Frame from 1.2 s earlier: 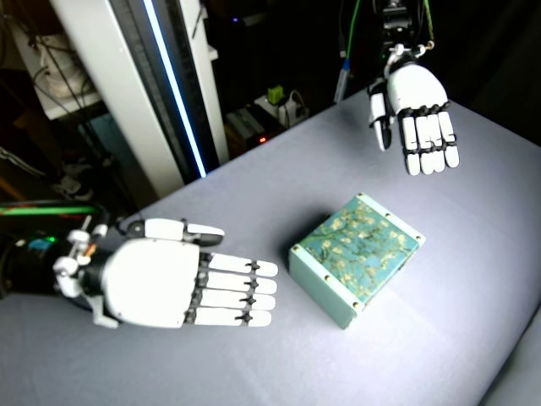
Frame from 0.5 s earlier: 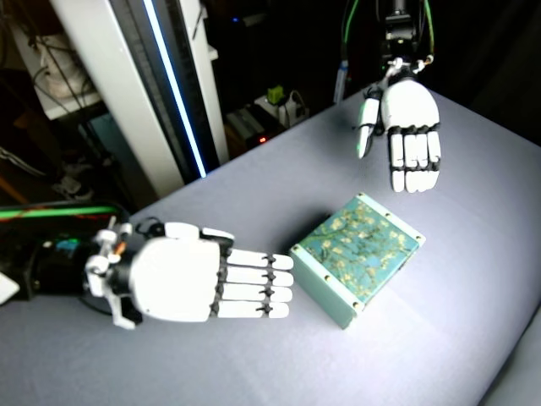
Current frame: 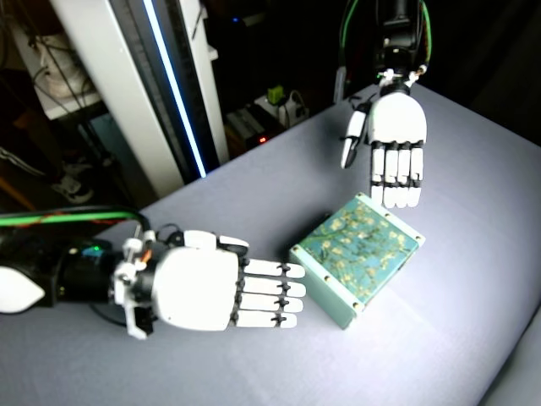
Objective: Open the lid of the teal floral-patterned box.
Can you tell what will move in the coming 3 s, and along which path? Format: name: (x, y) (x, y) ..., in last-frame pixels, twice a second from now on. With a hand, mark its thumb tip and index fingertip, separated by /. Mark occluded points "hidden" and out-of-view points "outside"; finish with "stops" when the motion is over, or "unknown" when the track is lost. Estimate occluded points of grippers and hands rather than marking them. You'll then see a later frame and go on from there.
teal floral-patterned box: (356, 259) (358, 258) (365, 259) (374, 261) (382, 262) (387, 264) (391, 266)
left robot hand: (247, 247)/(303, 271) (249, 242)/(306, 270) (256, 238)/(311, 275) (276, 238)/(337, 284) (299, 238)/(367, 295) (311, 251)/(378, 306) (321, 261)/(386, 314)
right robot hand: (345, 167)/(377, 205) (346, 169)/(380, 207) (353, 168)/(392, 204) (369, 173)/(423, 206) (388, 180)/(457, 209) (397, 187)/(465, 215) (405, 193)/(472, 221)

